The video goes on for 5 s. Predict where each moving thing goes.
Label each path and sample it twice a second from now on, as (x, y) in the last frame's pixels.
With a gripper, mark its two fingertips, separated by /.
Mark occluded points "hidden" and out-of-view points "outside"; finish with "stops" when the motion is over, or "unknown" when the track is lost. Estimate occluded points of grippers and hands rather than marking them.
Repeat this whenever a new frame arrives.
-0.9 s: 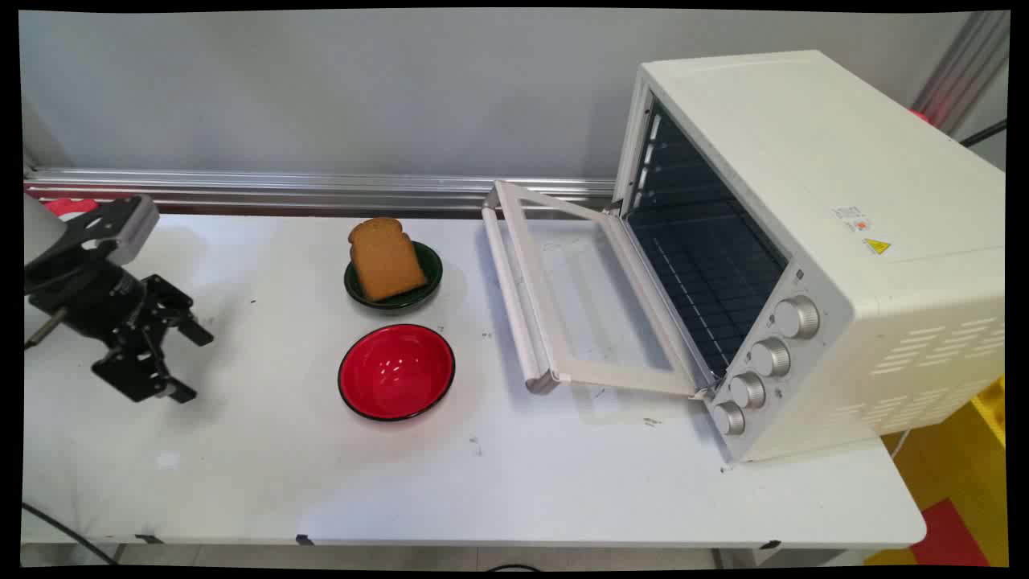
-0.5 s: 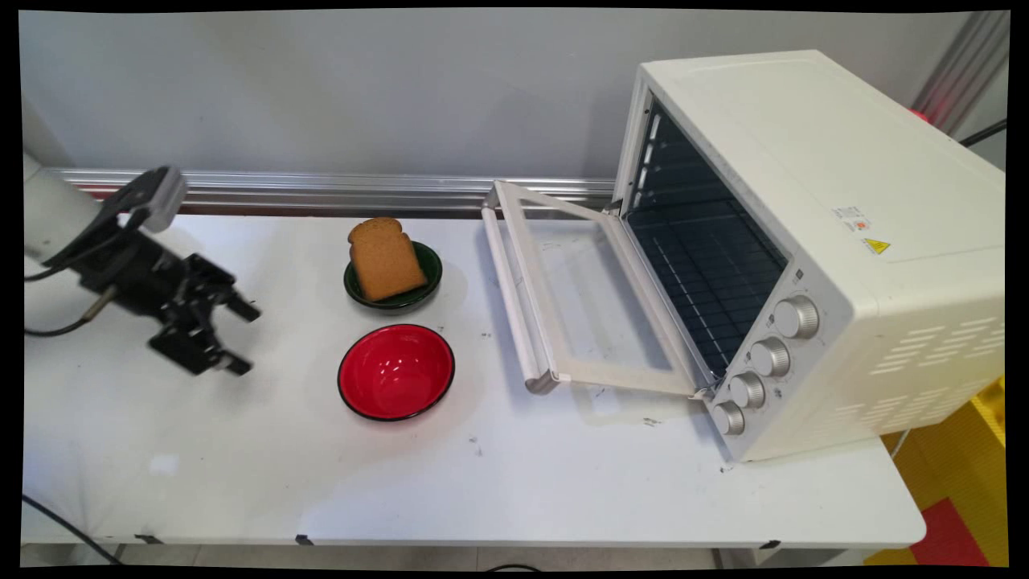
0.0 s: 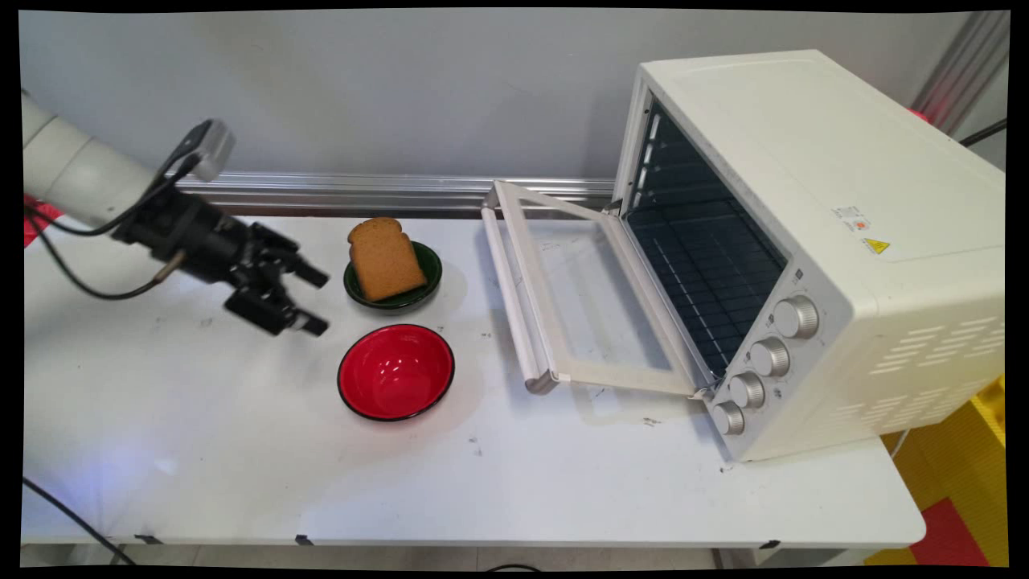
white oven door with glass window: (590, 291) (590, 291) (590, 291) (590, 291) (590, 291) (590, 291) (590, 291) (591, 288) (601, 272) (644, 254) (687, 236)
black robot gripper: (323, 281)/(323, 328) (364, 262)/(364, 302) (393, 273)/(377, 305) (421, 287)/(389, 310) (452, 302)/(404, 317) (480, 314)/(436, 328) (502, 315)/(460, 328) (524, 301)/(482, 315) (547, 275)/(502, 288) (570, 248)/(525, 257) (593, 220)/(548, 227)

